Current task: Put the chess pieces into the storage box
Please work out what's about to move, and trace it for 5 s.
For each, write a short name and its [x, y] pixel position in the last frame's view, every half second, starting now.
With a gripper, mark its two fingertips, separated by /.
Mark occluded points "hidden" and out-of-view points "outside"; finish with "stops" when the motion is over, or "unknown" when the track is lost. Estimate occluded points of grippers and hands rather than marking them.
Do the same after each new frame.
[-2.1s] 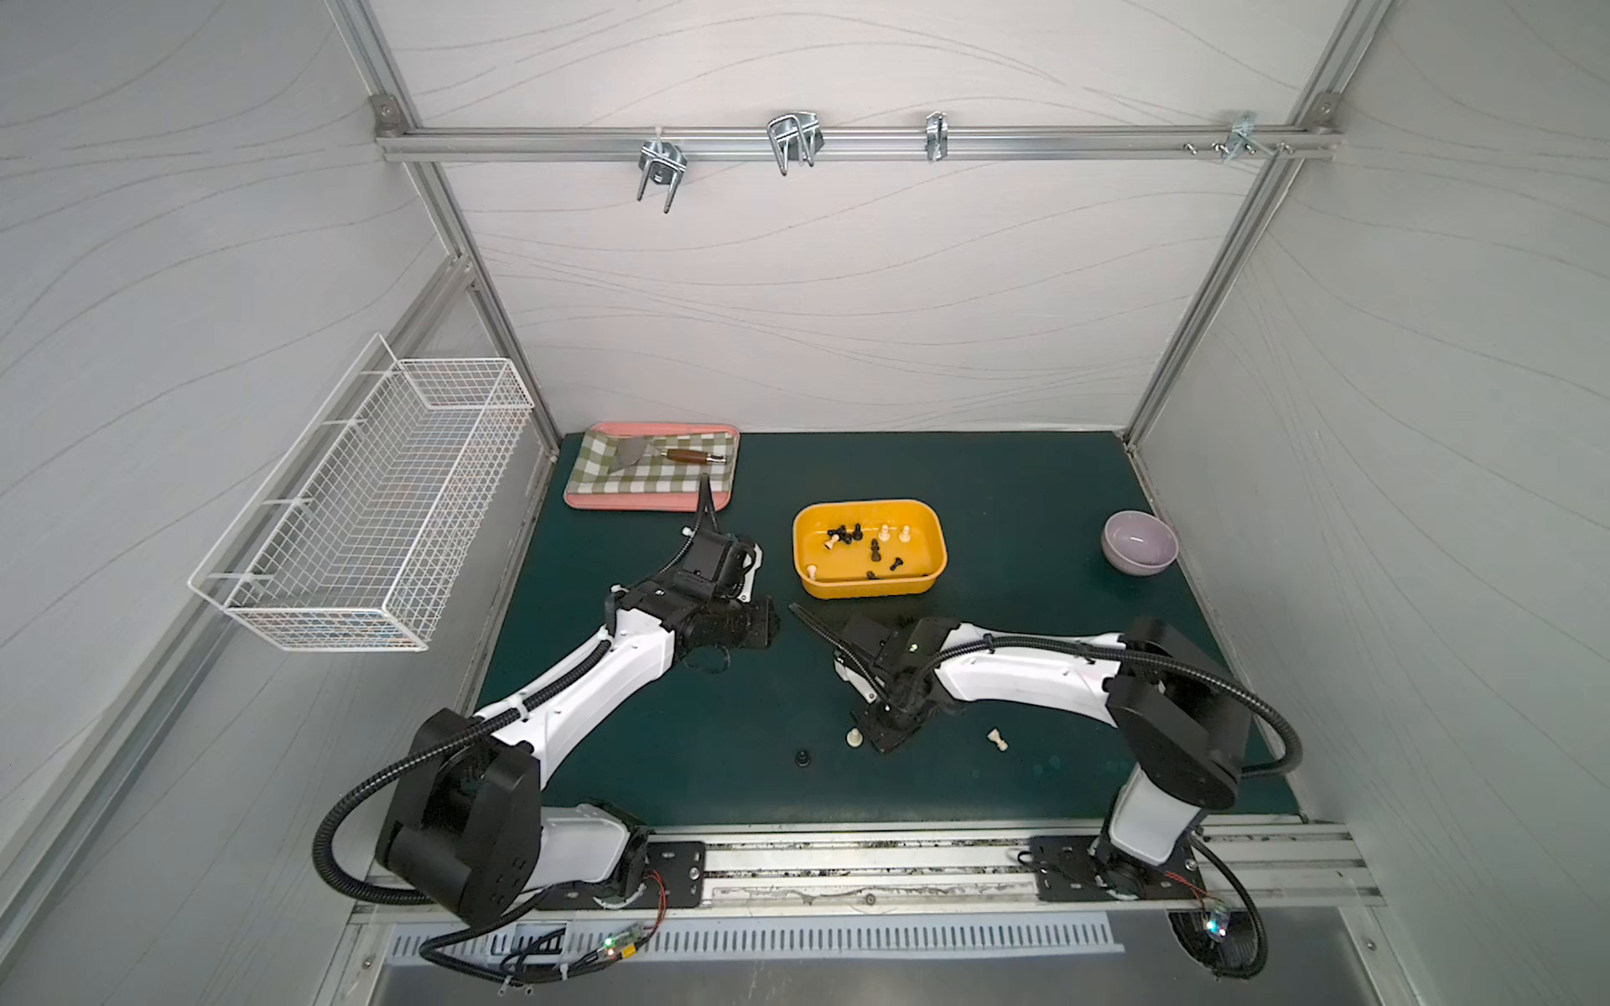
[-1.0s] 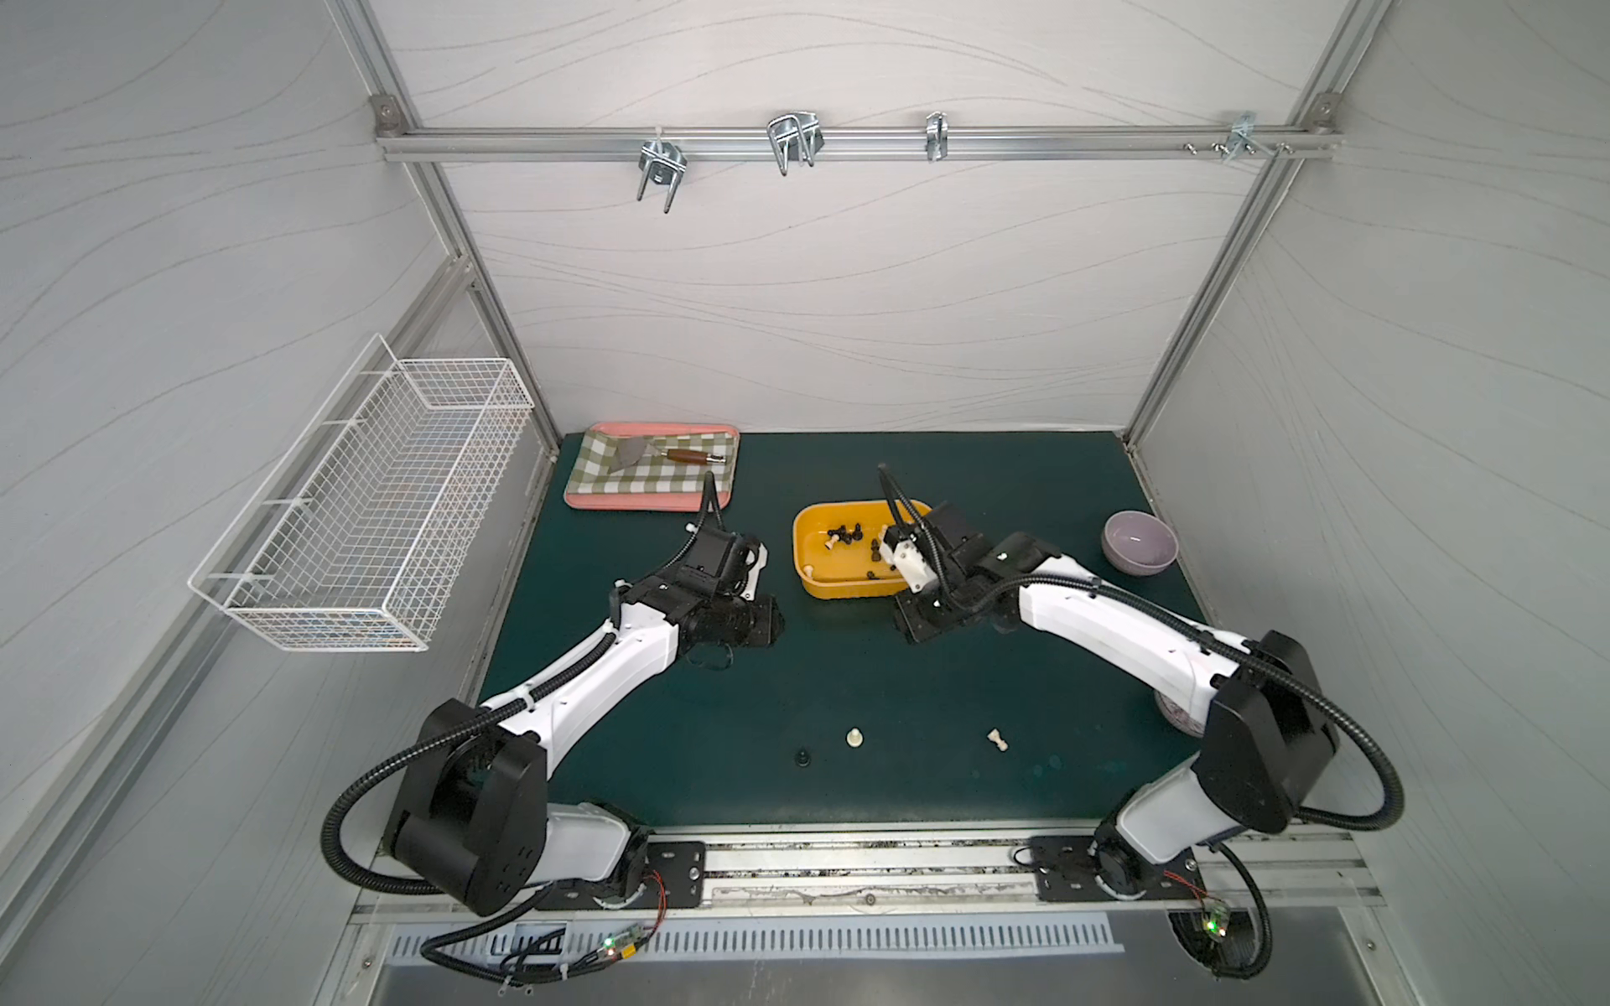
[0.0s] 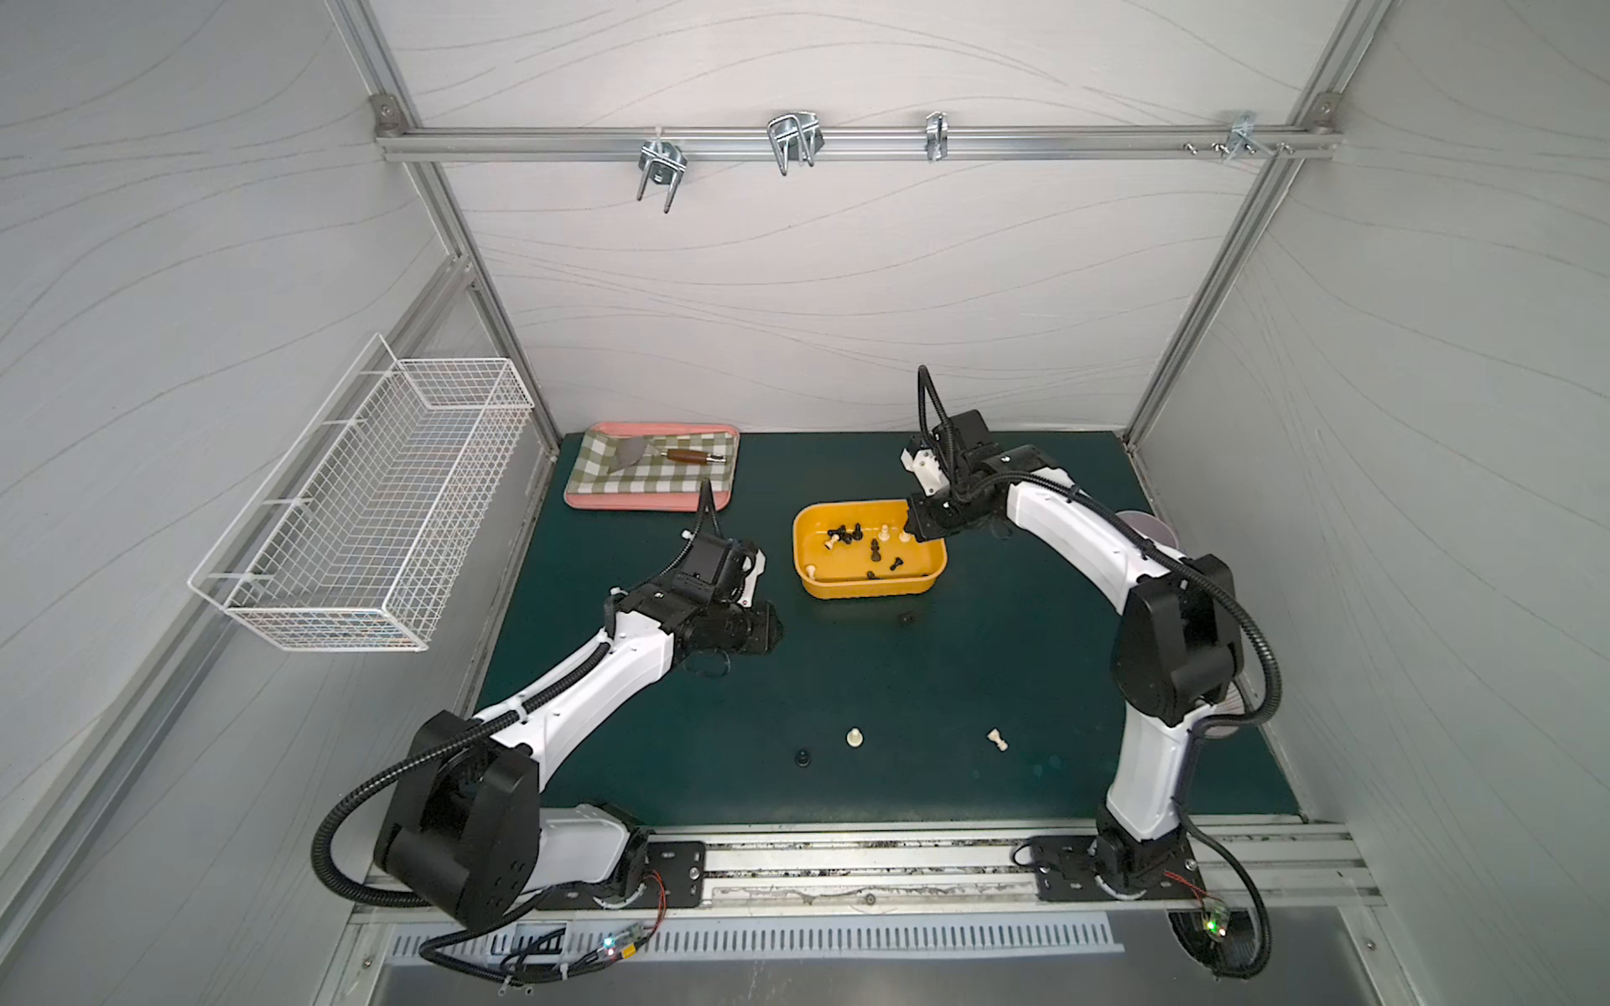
left gripper: [770, 649]/[775, 624] [770, 651]/[775, 626] [768, 655]/[775, 630] [763, 666]/[771, 641] [774, 719]/[784, 696] [789, 752]/[800, 730] [801, 765]/[816, 745] [804, 765]/[816, 751] [810, 755]/[817, 745] [823, 722]/[831, 712] [829, 615]/[836, 605]
right gripper: [913, 538]/[906, 528] [913, 536]/[906, 526] [911, 540]/[904, 526] [915, 551]/[907, 534] [934, 577]/[926, 558] [955, 610]/[947, 589] [976, 640]/[968, 617] [979, 644]/[971, 621] [979, 647]/[972, 624] stops

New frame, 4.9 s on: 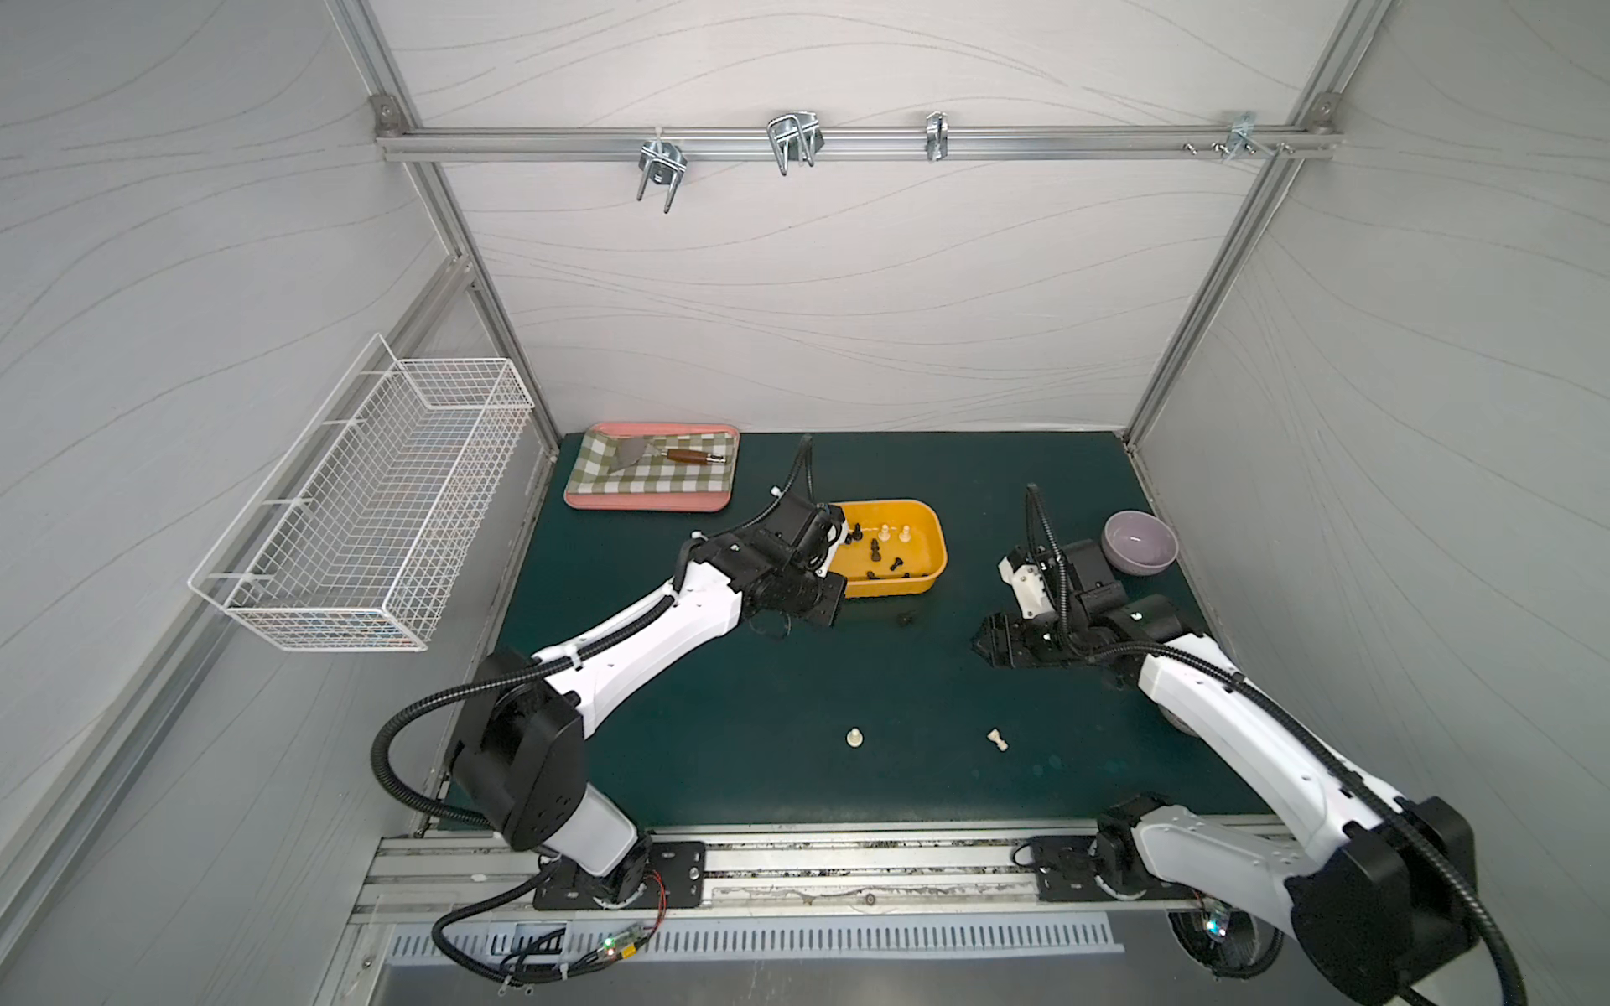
left gripper: [828, 624]/[835, 614] [835, 556]/[843, 546] [819, 536]/[829, 530] [815, 532]/[825, 527] [815, 533]/[830, 527] [812, 535]/[827, 526] [795, 560]/[809, 542] [773, 609]/[784, 587] [765, 641]/[775, 619] stops
right gripper: [981, 659]/[974, 636] [981, 661]/[974, 639] [981, 663]/[974, 641] [981, 664]/[974, 641] [980, 665]/[972, 643] [954, 660]/[945, 639] [916, 638]/[906, 618] [900, 635]/[890, 615] stops

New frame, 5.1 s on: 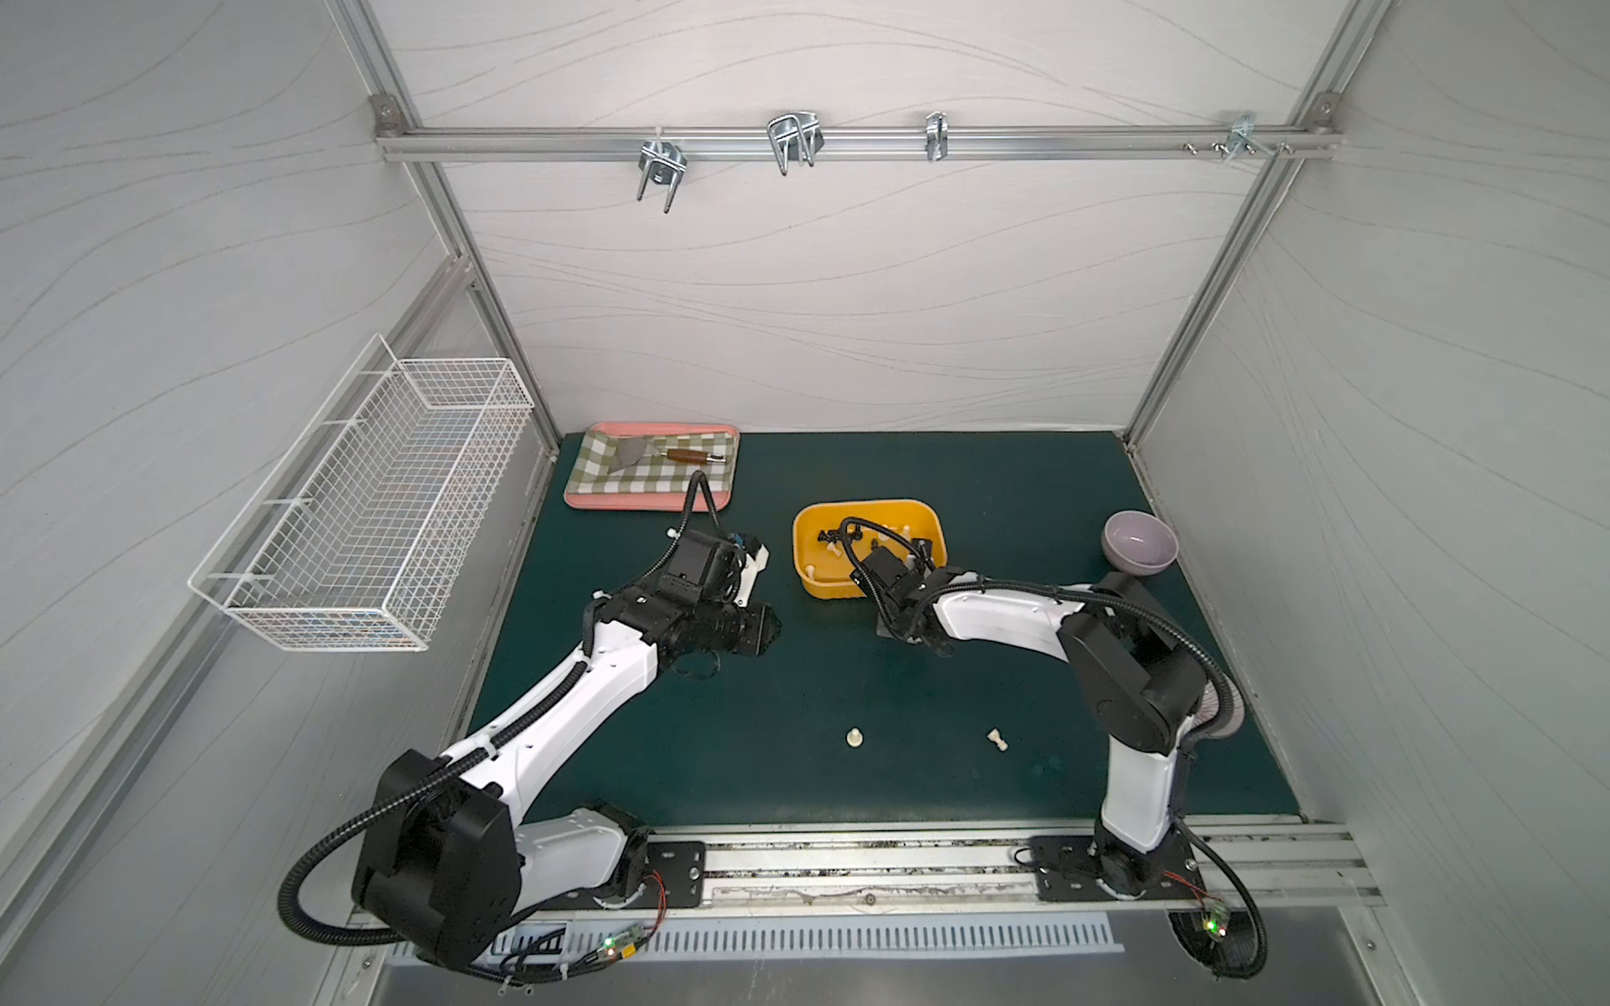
right gripper: [896, 634]/[883, 619] [898, 634]/[888, 620] [900, 634]/[892, 621] [903, 634]/[895, 623] [908, 651]/[900, 641] [928, 619]/[921, 609] [923, 562]/[918, 552] [922, 548]/[917, 538] [925, 546]/[918, 531] [929, 546]/[921, 528] [949, 565]/[942, 544]

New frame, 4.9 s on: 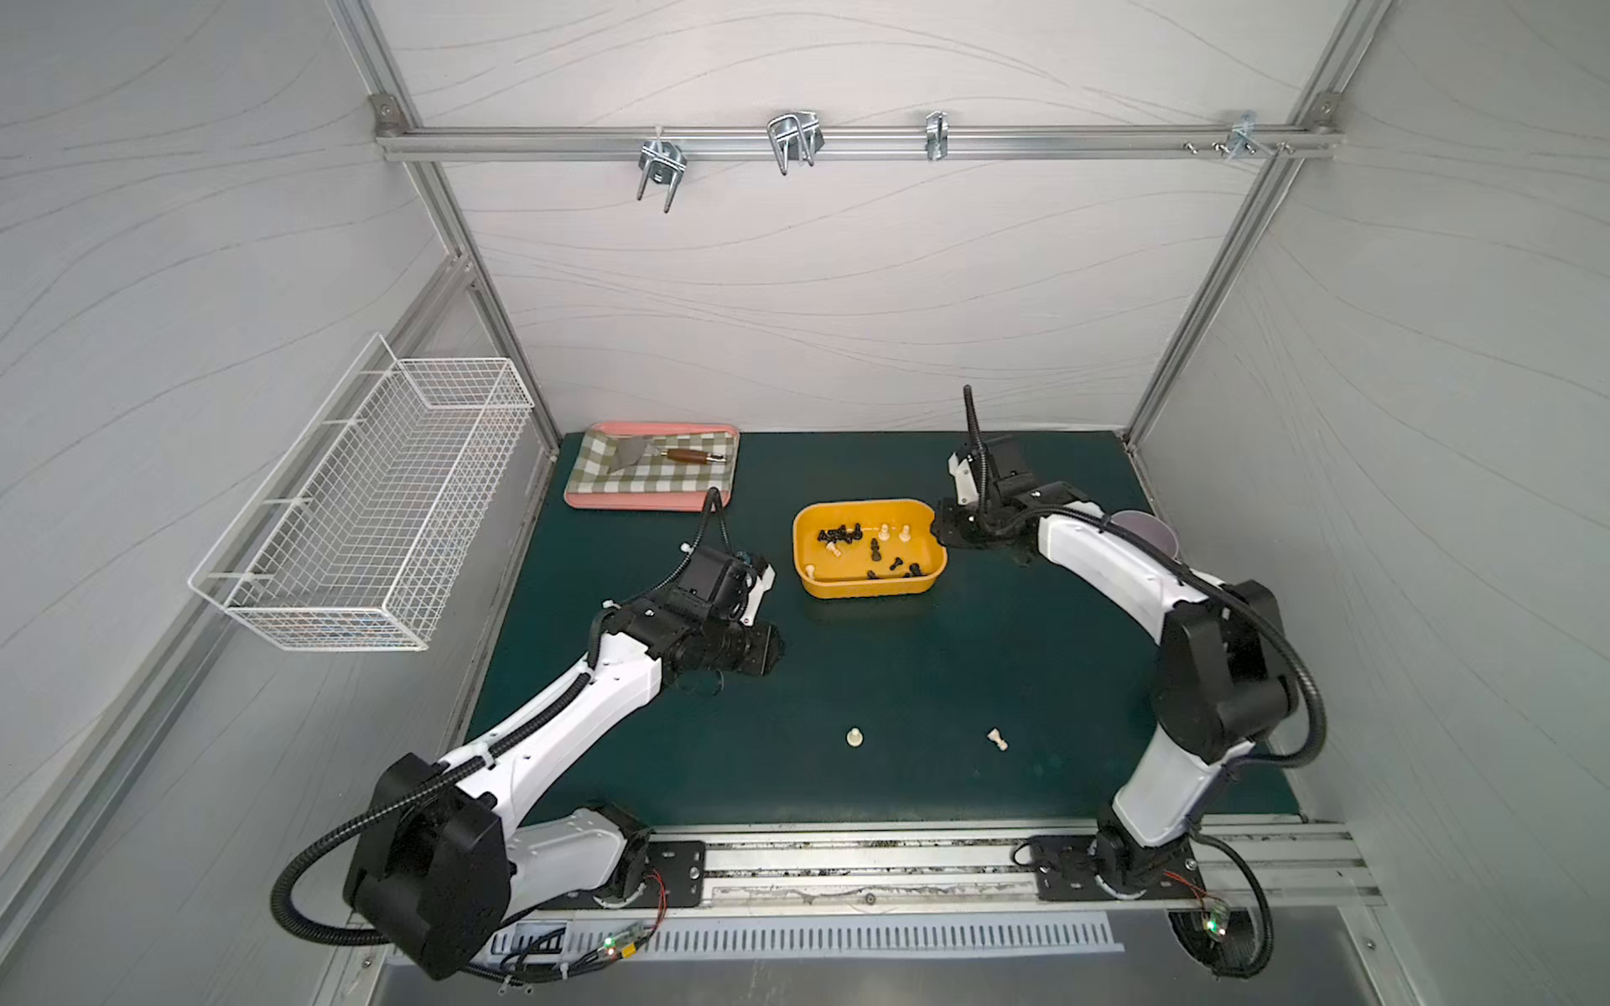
left gripper: [765, 674]/[775, 651] [780, 712]/[795, 689] [810, 739]/[828, 717] [844, 752]/[864, 731] [852, 752]/[870, 734] [855, 748]/[866, 736] [855, 747]/[865, 737] [863, 694]/[873, 684] [872, 626]/[882, 616] [879, 549]/[889, 541] [872, 533]/[882, 527]
right gripper: [941, 546]/[933, 526] [972, 618]/[965, 596] [993, 680]/[985, 657] [996, 707]/[988, 685] [996, 714]/[989, 691] [996, 716]/[989, 694] [996, 717]/[989, 694] [996, 722]/[987, 699] stops

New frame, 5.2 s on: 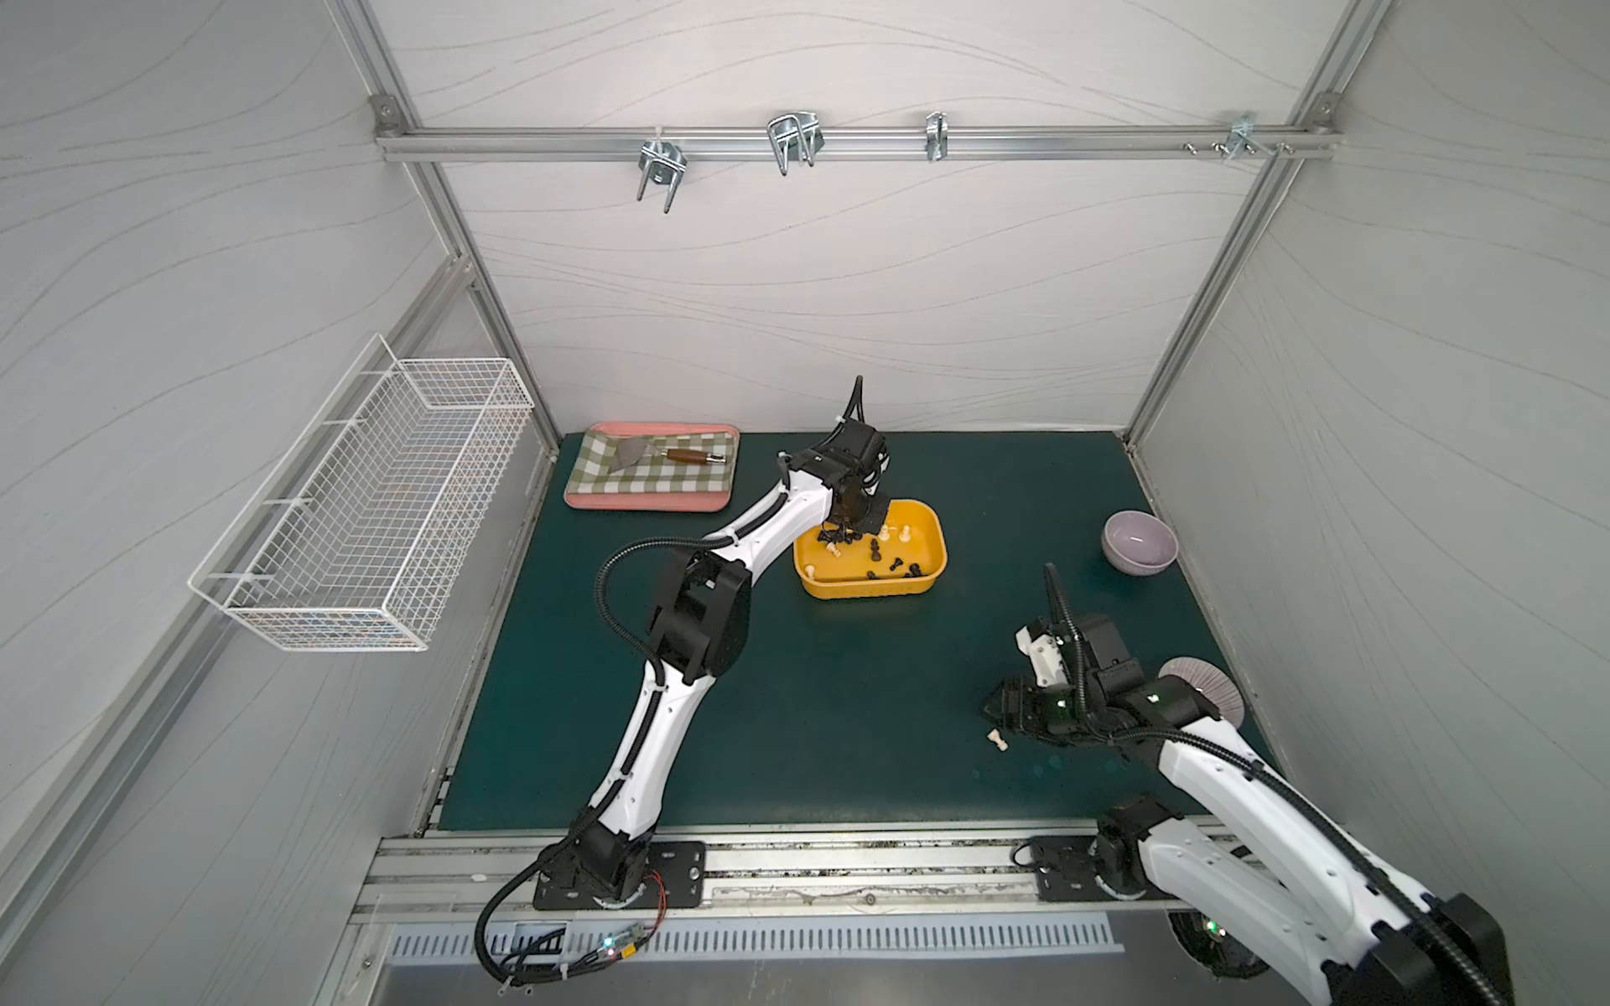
left gripper: [868, 533]/[878, 528] [862, 531]/[882, 523] [859, 539]/[879, 529] [845, 544]/[865, 534] [836, 553]/[856, 542] [831, 564]/[849, 550] [827, 573]/[844, 558] stops

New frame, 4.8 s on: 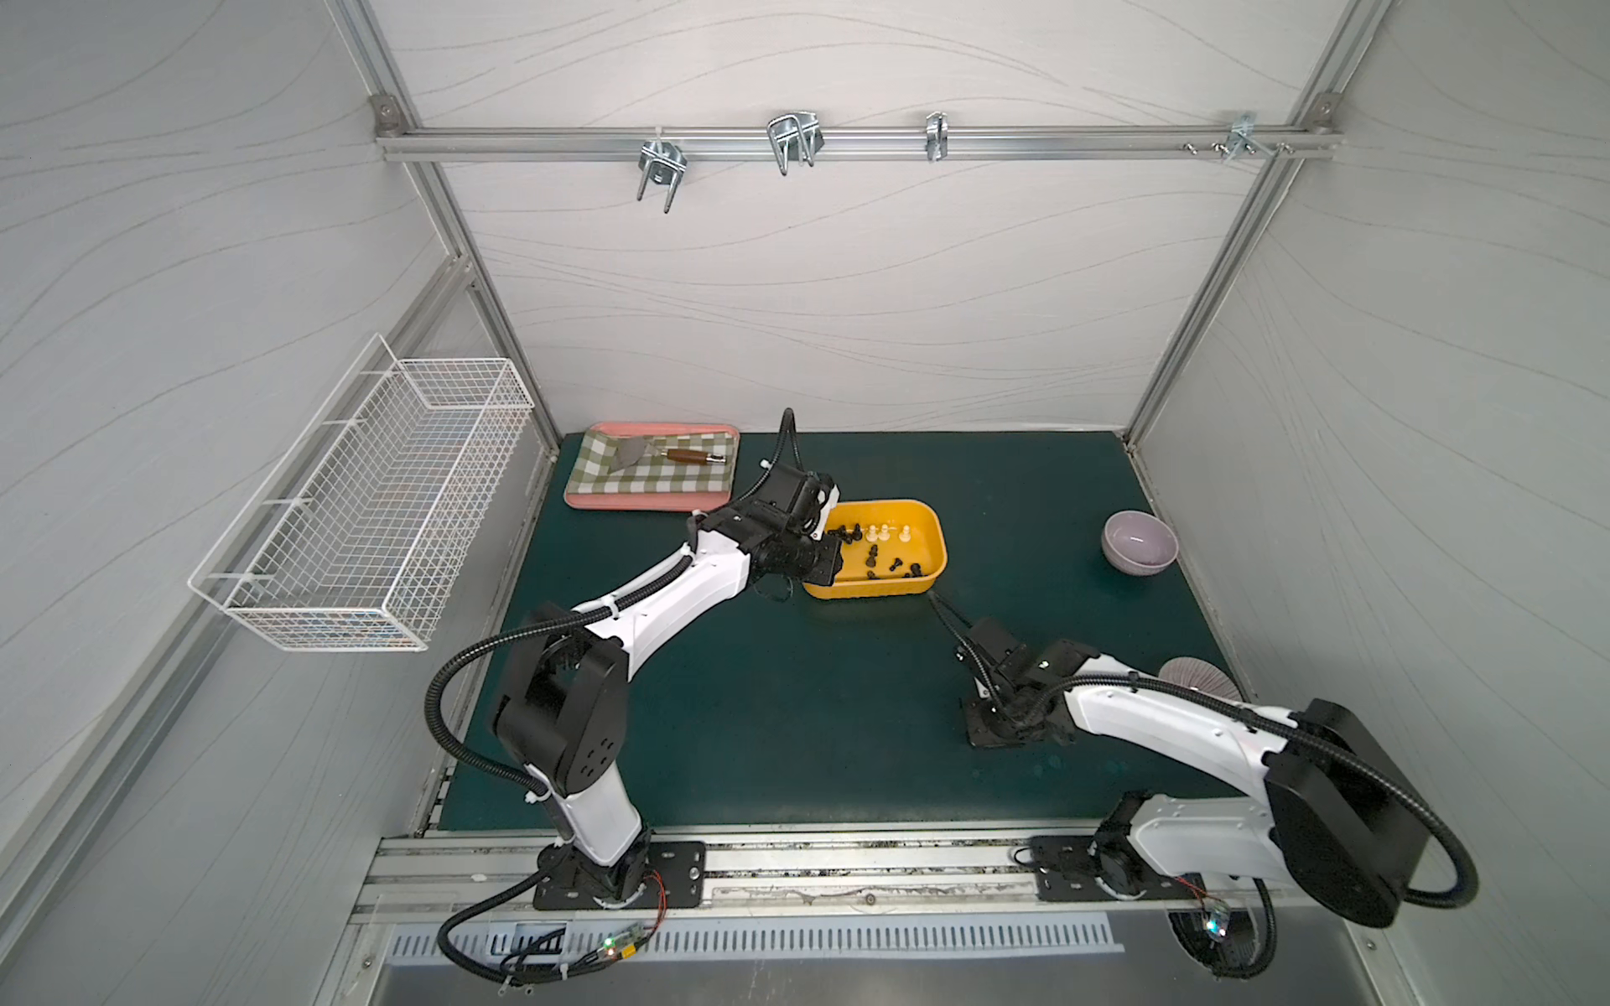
slim white chess piece: hidden [958, 624] hidden hidden hidden hidden hidden [923, 548] stops
left gripper: [823, 583]/[840, 568] [815, 595]/[830, 578] [796, 622]/[808, 601] [783, 644]/[793, 622] [777, 656]/[787, 632] [768, 657]/[777, 631] [756, 653]/[763, 625] [744, 650]/[750, 620] [715, 639]/[718, 609] [694, 633]/[697, 604] [682, 632]/[685, 605]
right gripper: [979, 742]/[971, 732] [964, 650]/[957, 638] [939, 565]/[932, 552] [924, 527]/[916, 516] [924, 528]/[916, 518] [944, 530]/[937, 518] [975, 529]/[967, 513] [1005, 528]/[998, 509] [1030, 556]/[1024, 533] [1039, 584]/[1036, 557] [1035, 612]/[1035, 585]

